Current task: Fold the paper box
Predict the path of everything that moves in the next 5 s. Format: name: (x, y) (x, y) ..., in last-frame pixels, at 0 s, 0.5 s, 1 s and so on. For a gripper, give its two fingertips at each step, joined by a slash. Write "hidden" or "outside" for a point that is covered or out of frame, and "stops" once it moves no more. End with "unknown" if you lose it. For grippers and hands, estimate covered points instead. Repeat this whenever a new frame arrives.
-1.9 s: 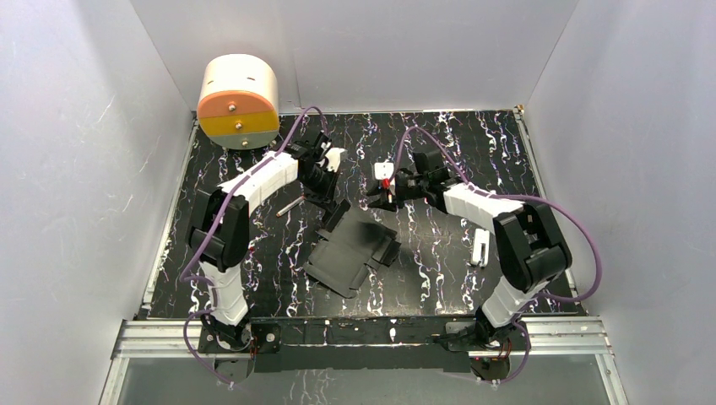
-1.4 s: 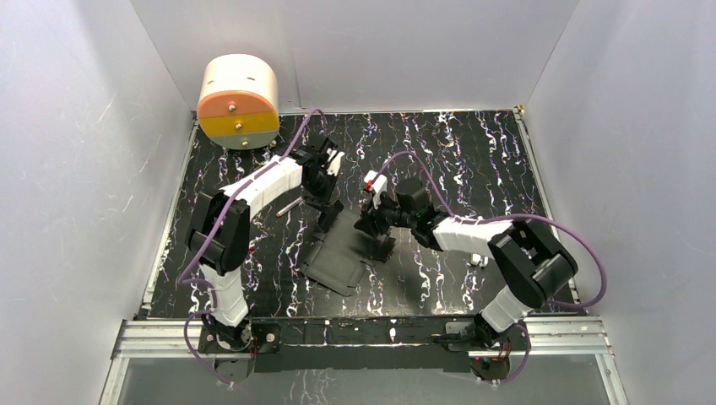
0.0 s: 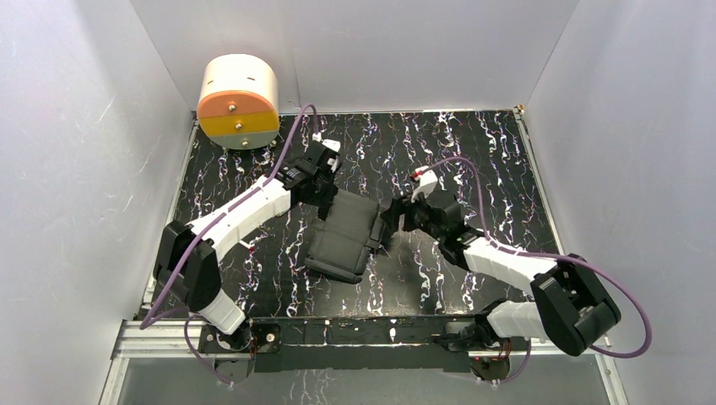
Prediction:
black paper box: (347, 235) (351, 237) (355, 233) (358, 224) (358, 220) (357, 219) (357, 217) (359, 217) (361, 221) (361, 226) (359, 228)
robot's left gripper: (324, 200)/(324, 200) (326, 203)/(326, 203) (328, 203)/(328, 203) (304, 203)/(316, 200) (315, 222)/(327, 216) (324, 210)/(332, 204) (327, 213)/(329, 212) (330, 212)/(332, 212) (339, 216)/(340, 217) (330, 219)/(342, 219) (305, 208)/(319, 203)
robot's right gripper: (381, 214)/(402, 206) (381, 225)/(400, 222) (378, 219)/(383, 219) (383, 211)/(383, 211) (384, 205)/(385, 205) (383, 204)/(384, 204) (384, 203)/(384, 203) (387, 203)/(388, 203) (386, 208)/(387, 208) (385, 209)/(386, 209) (381, 212)/(382, 213)

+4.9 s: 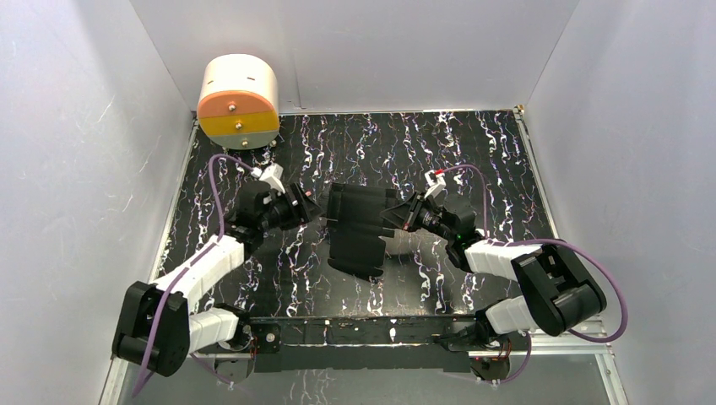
robot's left gripper: (307, 214)/(322, 210) (313, 221)/(325, 216) (322, 219)/(328, 215) (325, 218)/(327, 217) (328, 217)/(328, 217) (334, 221)/(334, 221) (325, 216)/(331, 216) (304, 201)/(318, 198) (318, 200)/(324, 198) stops

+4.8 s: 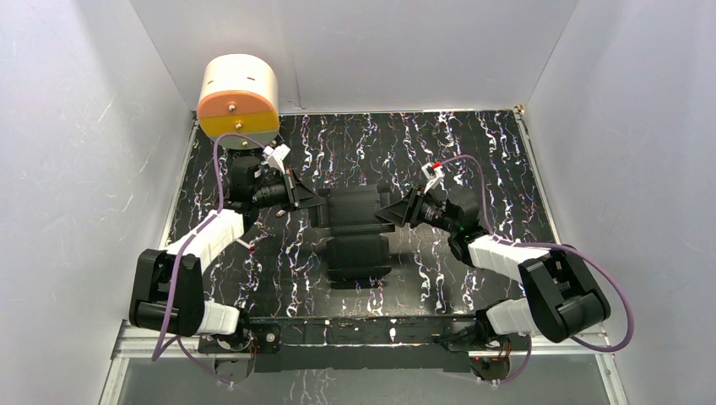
robot's right gripper: (378, 211)/(384, 209) (384, 223)/(389, 222) (384, 218)/(386, 217) (380, 214)/(382, 213) (381, 219)/(385, 217) (388, 210)/(402, 204) (378, 191)/(390, 176) (366, 201)/(372, 187) (366, 200)/(367, 197) (365, 201)/(365, 201) (372, 206)/(372, 206)

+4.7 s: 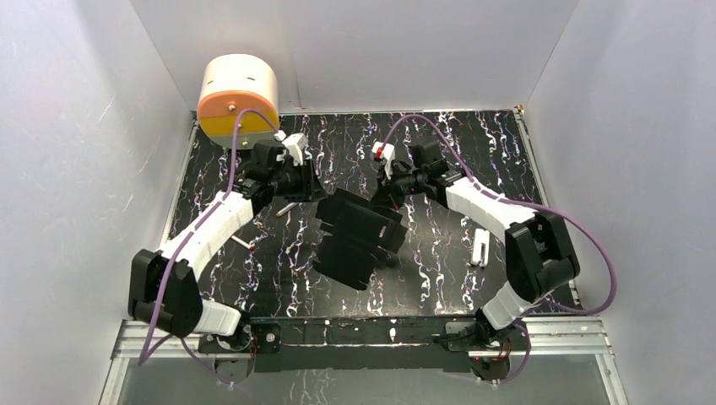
black paper box: (358, 237) (358, 241) (357, 248) (353, 254) (352, 254) (350, 255) stops
robot's left gripper: (317, 194)/(325, 194) (338, 222)/(343, 220) (353, 228)/(354, 228) (357, 232)/(358, 232) (346, 231)/(348, 230) (342, 242)/(342, 241) (345, 240)/(345, 240) (347, 240)/(347, 240) (348, 241)/(348, 241) (339, 237)/(339, 237) (341, 247)/(341, 247)
robot's right gripper: (369, 203)/(369, 203) (370, 206)/(370, 206) (371, 215)/(371, 215) (368, 228)/(368, 228) (365, 228)/(365, 228) (365, 222)/(365, 222) (365, 220)/(365, 220) (359, 224)/(359, 224) (353, 233)/(353, 233) (359, 224)/(359, 224) (356, 225)/(356, 225)

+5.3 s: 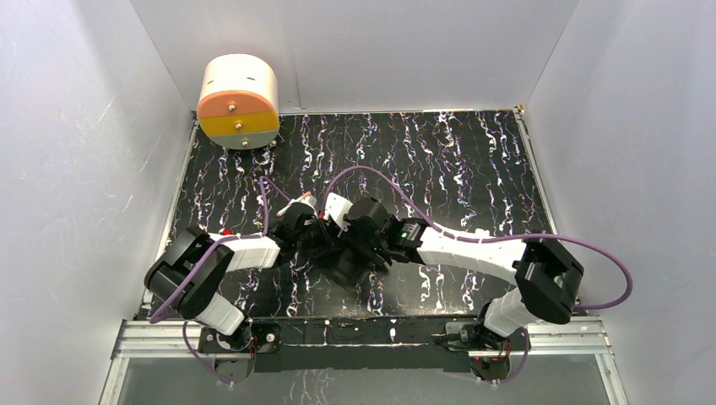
black paper box: (348, 249) (350, 251) (350, 253) (361, 239) (358, 246) (356, 249) (357, 251) (360, 252) (369, 236) stops
robot's left gripper: (343, 246)/(343, 246) (347, 244)/(347, 244) (345, 246)/(345, 246) (320, 240)/(325, 238) (304, 211)/(316, 206) (309, 213)/(322, 214) (321, 222)/(326, 222) (327, 223)/(327, 223) (331, 210)/(331, 210) stops
robot's right gripper: (354, 229)/(354, 229) (350, 238)/(350, 238) (353, 236)/(353, 236) (369, 213)/(369, 213) (364, 215)/(364, 215) (362, 217)/(362, 217) (362, 217)/(362, 217) (363, 218)/(363, 216) (353, 205)/(355, 189) (348, 206)/(346, 188) (342, 203)/(339, 192)

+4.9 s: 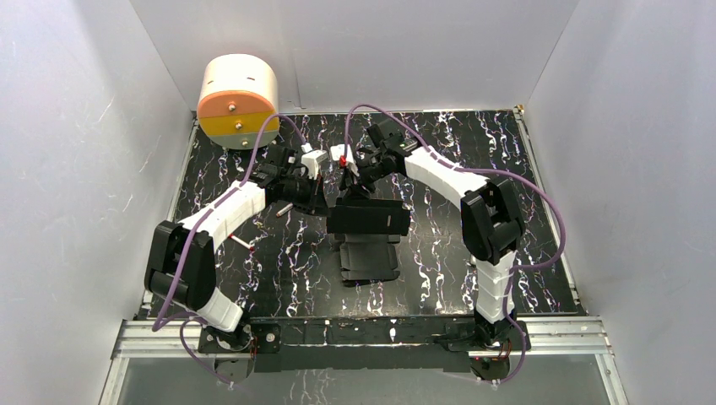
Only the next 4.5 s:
black paper box: (368, 239) (367, 240) (367, 245) (365, 250) stops
robot's left gripper: (331, 213)/(331, 213) (330, 213)/(330, 213) (329, 216)/(329, 216) (331, 211)/(331, 211) (338, 197)/(338, 197) (339, 193)/(339, 194) (319, 202)/(327, 206) (328, 207)/(335, 213) (334, 210)/(336, 212) (338, 215)/(338, 215)
robot's right gripper: (342, 202)/(340, 189) (342, 204)/(341, 201) (343, 207)/(343, 206) (347, 209)/(346, 209) (353, 207)/(352, 206) (352, 211)/(351, 209) (348, 213)/(347, 211) stops

